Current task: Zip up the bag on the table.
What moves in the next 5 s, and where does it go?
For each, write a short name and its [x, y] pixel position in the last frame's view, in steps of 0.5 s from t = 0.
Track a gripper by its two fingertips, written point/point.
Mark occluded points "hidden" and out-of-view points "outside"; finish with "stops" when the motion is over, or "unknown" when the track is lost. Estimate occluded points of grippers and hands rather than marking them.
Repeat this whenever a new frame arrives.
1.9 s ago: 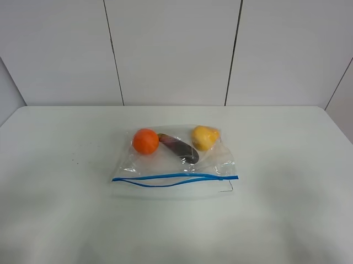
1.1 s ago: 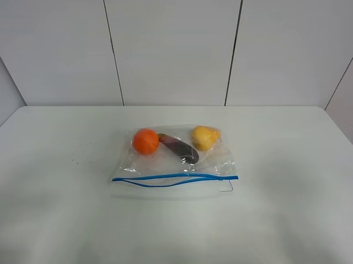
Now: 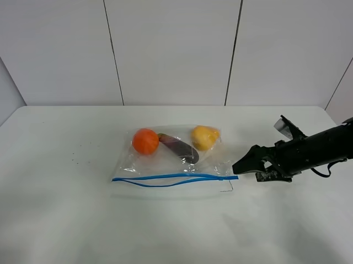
right gripper: [233, 169]/[256, 177] [244, 152]/[254, 168] [241, 156]/[252, 173] [236, 155]/[247, 172] [220, 153]/[232, 170] [212, 154]/[223, 171] [214, 158]/[220, 168] [215, 161]/[219, 168] [216, 163]/[219, 169] stops

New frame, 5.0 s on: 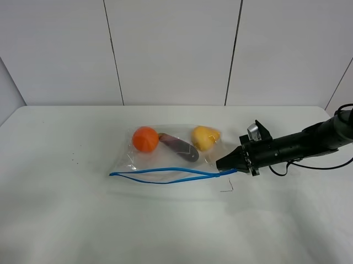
clear zip bag with blue zipper and produce: [174, 154] [174, 153] [178, 144] stops
left gripper: outside outside outside outside outside [41, 109]/[39, 112] [101, 118]/[99, 129] [183, 130]/[182, 153] [198, 135]/[197, 157] [210, 140]/[209, 160] [215, 142]/[215, 160]
right gripper: [216, 164]/[218, 167] [216, 162]/[217, 166] [219, 144]/[221, 147] stops

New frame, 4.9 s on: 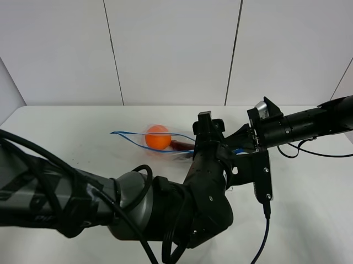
left gripper: [214, 141]/[214, 160] [217, 146]/[217, 158] [219, 152]/[219, 155] [217, 152]/[217, 155] [215, 152]/[215, 155] [212, 153]/[212, 156] [214, 154]/[214, 157] [214, 154]/[214, 157] [214, 154]/[214, 157] [215, 154]/[215, 157] [218, 155]/[218, 158]

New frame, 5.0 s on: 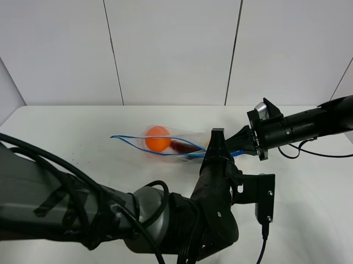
left gripper: [218, 155]/[218, 158] [217, 155]/[217, 157] [197, 151]/[197, 154] [164, 148]/[164, 151] [136, 150]/[136, 153] [123, 148]/[123, 151] [113, 146]/[113, 150] [111, 144]/[112, 154] [108, 142]/[110, 157] [103, 139]/[103, 155] [97, 136]/[96, 152]

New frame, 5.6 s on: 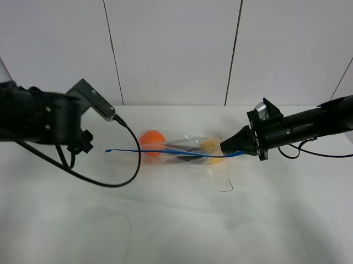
clear zip bag with blue zipper and produce: [178, 149] [178, 149] [178, 149] [178, 150] [178, 150] [178, 150] [178, 150] [178, 150] [179, 155] [179, 157] [178, 170]
left gripper: [90, 134]/[87, 150] [33, 115]/[30, 139] [15, 134]/[13, 146] outside outside outside outside outside outside outside outside
right gripper: [221, 147]/[222, 150] [221, 147]/[222, 150] [221, 147]/[222, 151] [221, 147]/[222, 151] [221, 147]/[222, 151] [221, 147]/[222, 151] [221, 147]/[222, 151] [221, 147]/[222, 151] [216, 138]/[227, 158] [223, 138]/[240, 153] [281, 148]/[318, 144]

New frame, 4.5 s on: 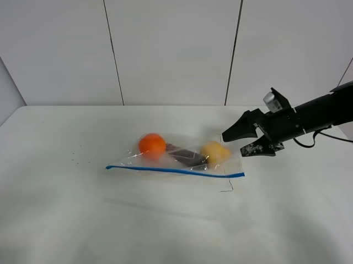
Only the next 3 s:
clear zip bag with blue zipper and produce: [179, 157] [178, 170] stops
right gripper: [223, 137]/[241, 152] [282, 148]/[319, 144] [317, 144]/[343, 146] outside outside outside outside

